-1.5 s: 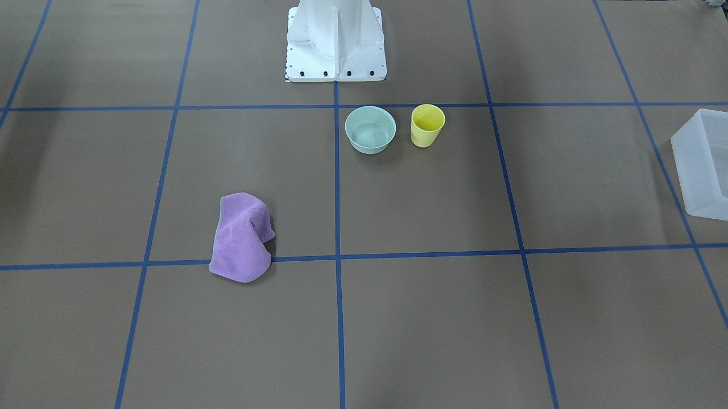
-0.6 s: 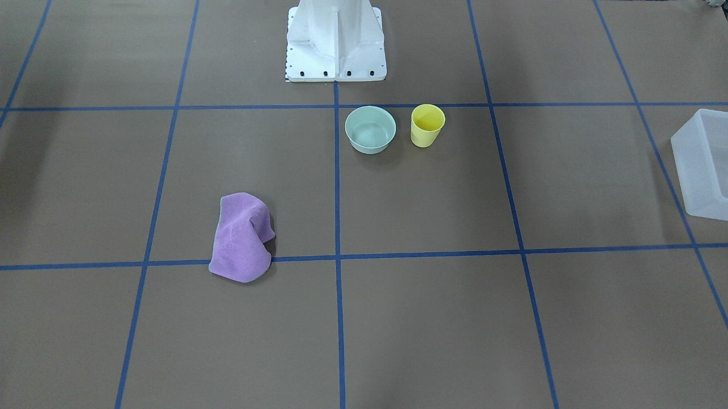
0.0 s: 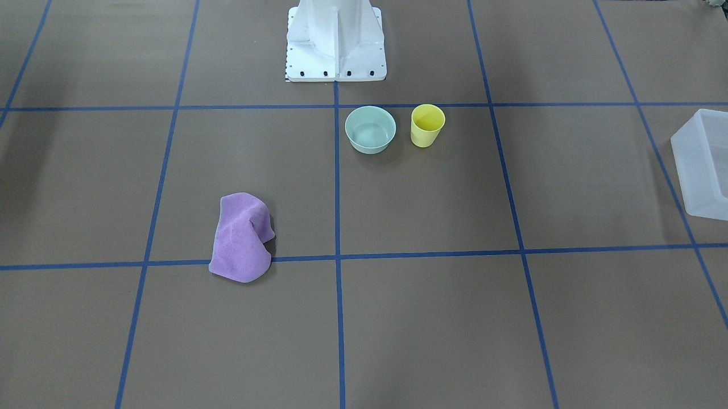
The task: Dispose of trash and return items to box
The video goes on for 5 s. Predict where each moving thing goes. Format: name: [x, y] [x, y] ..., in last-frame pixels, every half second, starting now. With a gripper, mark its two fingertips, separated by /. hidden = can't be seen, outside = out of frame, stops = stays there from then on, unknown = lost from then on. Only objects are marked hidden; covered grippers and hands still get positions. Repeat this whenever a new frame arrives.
yellow cup: [427, 125] [427, 125] [427, 125] [427, 125] [426, 125] [425, 125] [424, 125] [468, 122] [536, 116] [605, 111] [650, 118]
robot's left gripper: outside outside outside [699, 125]/[655, 107] [565, 128]/[526, 119] [477, 116]/[441, 109] [450, 119]/[426, 114] [439, 119]/[439, 119] [483, 102]/[482, 101] [599, 92]/[598, 92] outside
robot's right gripper: outside outside outside [35, 164]/outside [81, 155]/[30, 161] [88, 157]/[37, 161] [89, 157]/[39, 162] [88, 157]/[38, 162] [89, 158]/[38, 162] [91, 159]/[40, 163] [94, 161]/[43, 165]

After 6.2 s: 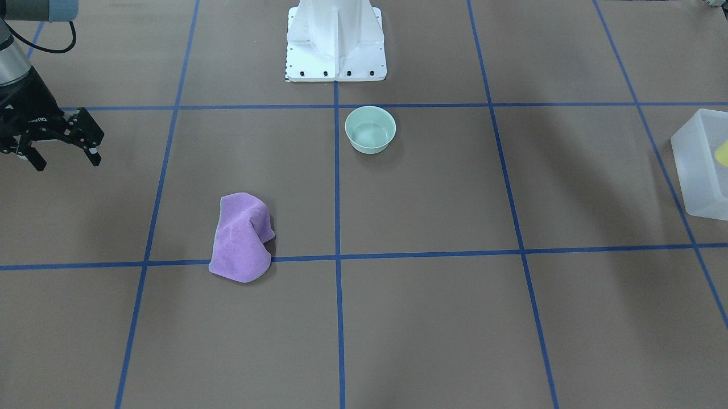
pale green bowl: [370, 130] [370, 130] [370, 130] [370, 130] [370, 130] [370, 130] [370, 130] [370, 130] [370, 130] [369, 121] [445, 125]
robot's left gripper: outside outside outside outside outside/[695, 144] [572, 124]/[535, 120] [456, 114]/[418, 110] [422, 125]/[388, 123] [409, 130]/[388, 128] [394, 125]/[393, 124] [439, 116]/[438, 116]

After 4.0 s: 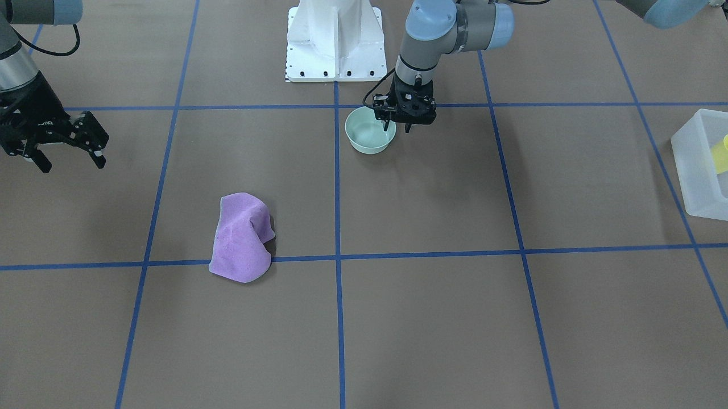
pale green bowl: [370, 130] [369, 121] [446, 125] [572, 135] [681, 144] hidden hidden hidden hidden hidden hidden
robot's left gripper: [409, 130]/[387, 128] [394, 124]/[393, 124] [440, 116]/[439, 116] [574, 132]/[573, 131] outside outside outside outside outside outside outside
robot's right gripper: [101, 166]/[50, 170] [102, 167]/[51, 171] [103, 170]/[52, 174] [104, 171]/[53, 174] [104, 171]/[53, 175] [106, 171]/[55, 175] [111, 173]/[59, 178] [118, 178]/[67, 183] [137, 190]/[85, 195] [196, 220]/[147, 222] [234, 230]/[188, 230]

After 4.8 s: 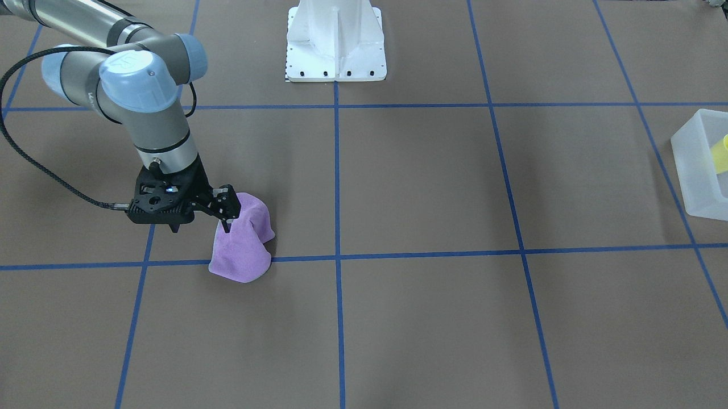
purple cloth: [242, 237] [242, 237] [242, 237] [242, 237] [242, 237] [237, 240] [208, 244] [125, 229] [30, 204] hidden hidden
robot's right gripper: [225, 231]/[177, 230] [248, 227]/[208, 224] [261, 230]/[226, 224] [265, 229]/[231, 224] [266, 225]/[245, 221] [245, 232]/[243, 232] [201, 226]/[200, 226] [106, 209]/[104, 209] outside outside outside

